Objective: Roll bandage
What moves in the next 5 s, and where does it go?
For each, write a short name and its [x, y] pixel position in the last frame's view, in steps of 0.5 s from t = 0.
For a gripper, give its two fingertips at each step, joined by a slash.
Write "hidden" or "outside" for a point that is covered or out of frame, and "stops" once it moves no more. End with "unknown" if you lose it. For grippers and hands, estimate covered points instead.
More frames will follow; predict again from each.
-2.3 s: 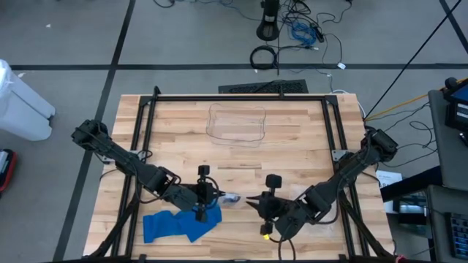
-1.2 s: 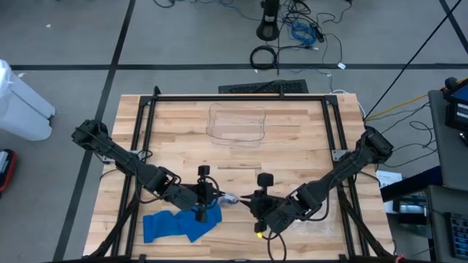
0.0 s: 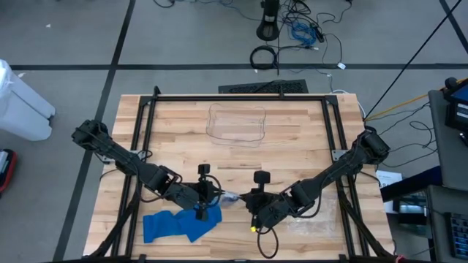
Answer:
clear bag with dark bandage roll: [230, 198] [232, 193] [235, 158] [237, 121] [237, 119] [236, 120] [236, 121] [237, 120] stops
robot's left gripper: [225, 192]/[225, 192] [225, 185]/[225, 191] [201, 149]/[204, 156] [198, 147]/[202, 154] [198, 147]/[202, 153] [198, 147]/[202, 154] [198, 147]/[202, 153] [198, 147]/[202, 154] [199, 148]/[202, 155] [200, 153]/[203, 160] [206, 157]/[208, 164]
robot's right gripper: [240, 195]/[240, 195] [239, 183]/[239, 183] [240, 138]/[240, 138] [241, 112]/[241, 112] [239, 111]/[239, 111] [238, 108]/[238, 108] [237, 110]/[237, 110] [239, 106]/[240, 103] [239, 103]/[242, 95] [232, 111]/[234, 105] [243, 132]/[244, 129]

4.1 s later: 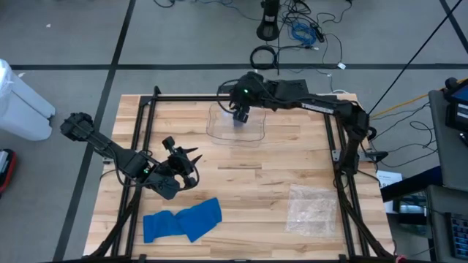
robot's left gripper: [199, 148]/[202, 155] [202, 155]/[205, 162] [207, 157]/[209, 163] [209, 155]/[212, 161] [211, 155]/[214, 161] [212, 154]/[215, 159] [213, 152]/[215, 158] [213, 174]/[214, 179] [193, 200]/[194, 205] [154, 203]/[155, 209] [151, 212]/[152, 218]
robot's right gripper: [234, 101]/[237, 93] [232, 116]/[234, 110] [246, 140]/[247, 137] [259, 166]/[259, 164] [256, 185]/[254, 175] [255, 186]/[253, 163] [253, 176]/[255, 158] [257, 186]/[259, 173] [244, 204]/[244, 190] [231, 210]/[232, 195] [234, 215]/[235, 200]

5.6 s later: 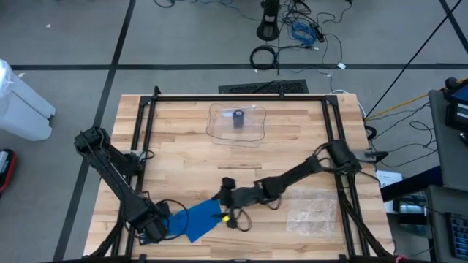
blue bandage strip: [184, 222] [184, 222] [184, 222] [189, 221] [195, 221] [197, 221] [197, 221] [197, 220] [198, 220] [200, 220] [211, 219]
robot's left gripper: [143, 217]/[144, 225] [151, 223]/[151, 231] [160, 221]/[159, 230] [162, 220]/[161, 229] [162, 220]/[161, 229] [162, 220]/[161, 229] [161, 220]/[161, 229] [162, 220]/[161, 228] [164, 218]/[164, 226] stops
robot's right gripper: [211, 215]/[210, 199] [187, 210]/[186, 195] [183, 213]/[181, 200] [191, 209]/[190, 204] [213, 202]/[213, 202] [232, 201]/[232, 201] [200, 214]/[199, 206] [191, 218]/[190, 205] [192, 218]/[190, 207] [195, 215]/[195, 214] [210, 204]/[210, 204]

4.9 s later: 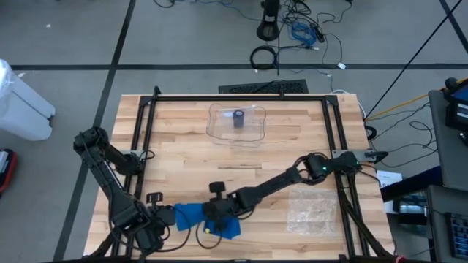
blue bandage strip: [208, 221] [226, 214] [236, 211] [236, 214] [236, 215] [236, 215] [237, 214] [238, 213] [237, 210] [234, 205] [228, 199]
robot's left gripper: [165, 218]/[165, 226] [178, 214]/[179, 222] [198, 212]/[198, 220] [209, 207]/[210, 213] [214, 205]/[215, 212] [216, 211]/[216, 218] [219, 205]/[220, 212] [221, 202]/[222, 208] [225, 199]/[225, 200] [216, 191]/[216, 191] [204, 195]/[204, 195]
robot's right gripper: [207, 206]/[207, 206] [235, 196]/[235, 196] [248, 206]/[248, 206] [249, 217]/[249, 217] [249, 218]/[249, 218] [248, 218]/[248, 218] [247, 219]/[247, 219] [246, 219]/[246, 219] [246, 220]/[246, 220] [244, 219]/[244, 218] [250, 213]/[253, 206]

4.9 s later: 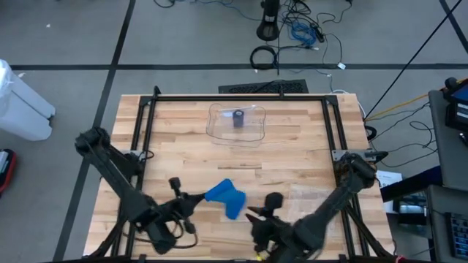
blue bandage strip: [227, 197] [229, 208] [230, 218] [225, 215] [225, 206] [227, 203] [228, 203] [228, 198] [228, 193] [227, 210] [227, 220]
robot's left gripper: [207, 193]/[207, 193] [207, 219]/[207, 219] [216, 221]/[216, 221] [207, 211]/[207, 211] [210, 193]/[210, 193] [216, 193]/[216, 193] [216, 190]/[216, 190] [215, 189]/[215, 189] [215, 190]/[215, 190] [210, 194]/[210, 194] [208, 198]/[208, 198]
robot's right gripper: [246, 213]/[248, 207] [252, 213]/[257, 202] [244, 228]/[246, 217] [250, 214]/[252, 206] [253, 209]/[253, 202] [253, 213]/[251, 207] [243, 212]/[243, 207] [234, 214]/[234, 204] [230, 199]/[230, 199] [238, 201]/[238, 201] [243, 205]/[243, 204]

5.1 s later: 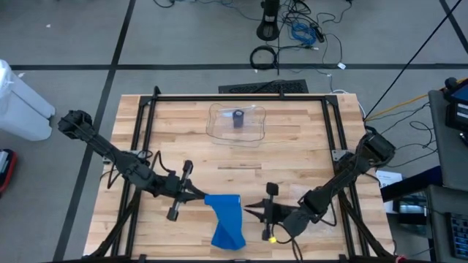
blue bandage strip: [227, 221] [227, 221] [227, 220] [227, 220] [227, 220] [226, 221] [225, 208] [230, 205] [233, 206] [235, 207] [237, 210]
robot's left gripper: [209, 197]/[209, 197] [210, 195]/[210, 195] [210, 194]/[210, 194] [211, 192]/[211, 192] [211, 192]/[211, 192] [210, 195]/[210, 195] [204, 221]/[204, 221] [207, 229]/[207, 229] [214, 220]/[214, 220] [219, 211]/[219, 211] [219, 206]/[219, 206]
robot's right gripper: [244, 208]/[244, 206] [244, 220]/[246, 208] [234, 226]/[235, 209] [239, 225]/[240, 210] [230, 219]/[232, 207] [230, 212]/[230, 212] [233, 185]/[233, 185] [238, 177]/[238, 177] [239, 188]/[239, 188] [240, 207]/[240, 207] [237, 221]/[236, 218]

